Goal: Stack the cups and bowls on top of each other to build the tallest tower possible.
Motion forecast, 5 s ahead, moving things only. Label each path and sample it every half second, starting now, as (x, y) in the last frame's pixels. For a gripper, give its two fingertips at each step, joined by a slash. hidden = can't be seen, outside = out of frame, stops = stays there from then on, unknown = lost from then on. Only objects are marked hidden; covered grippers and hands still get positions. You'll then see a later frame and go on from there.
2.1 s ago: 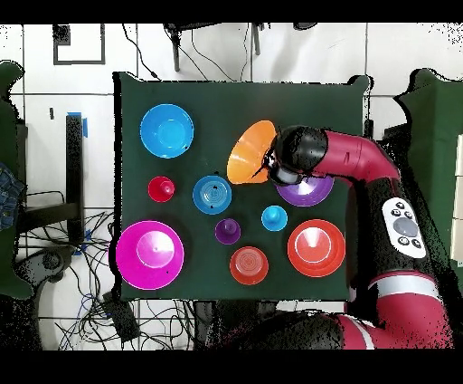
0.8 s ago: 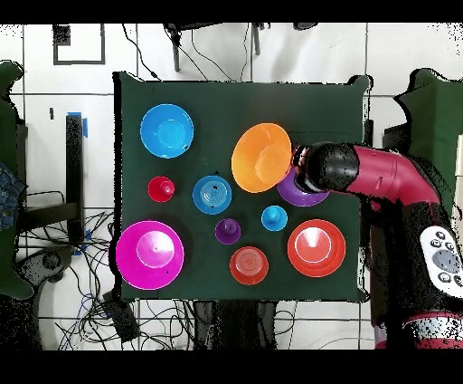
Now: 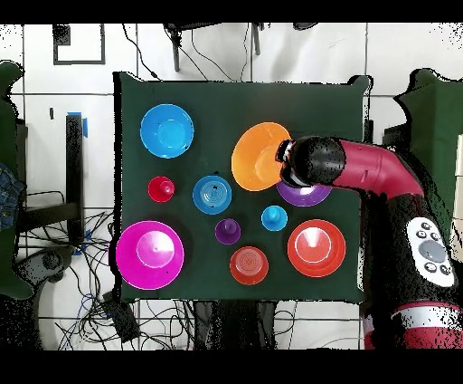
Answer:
orange bowl: (262, 156) (259, 156) (267, 144) (264, 149) stops
gripper: (299, 155)/(299, 155) (280, 150)/(280, 150) (280, 152)/(280, 152) (280, 152)/(280, 152) (280, 153)/(280, 153) (286, 155)/(287, 155) (280, 154)/(295, 159) (282, 153)/(296, 158) (283, 154)/(298, 160) (281, 159)/(295, 164) (279, 167)/(293, 172)

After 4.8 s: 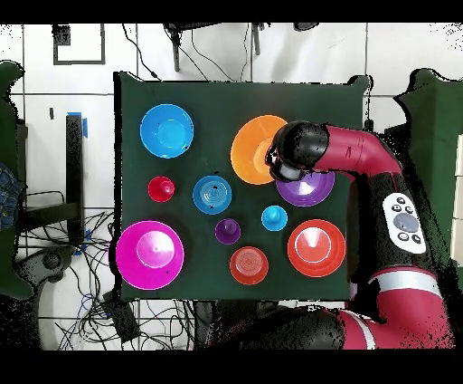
gripper: (279, 163)/(293, 168) (281, 170)/(294, 175) (281, 178)/(295, 184) (281, 179)/(295, 185) (290, 166)/(304, 171) (302, 149)/(316, 155) (306, 142)/(321, 149) (304, 140)/(318, 147) (301, 131)/(316, 137) (296, 127)/(310, 134) (292, 125)/(306, 132)

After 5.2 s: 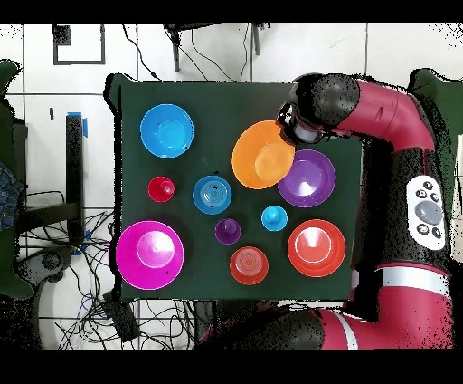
gripper: (292, 125)/(306, 132) (290, 124)/(304, 131) (288, 124)/(302, 131) (282, 129)/(296, 136) (276, 138)/(290, 144) (276, 139)/(289, 146) (276, 140)/(290, 147) (277, 142)/(290, 149) (279, 146)/(292, 152) (278, 153)/(292, 159) (278, 155)/(292, 161)

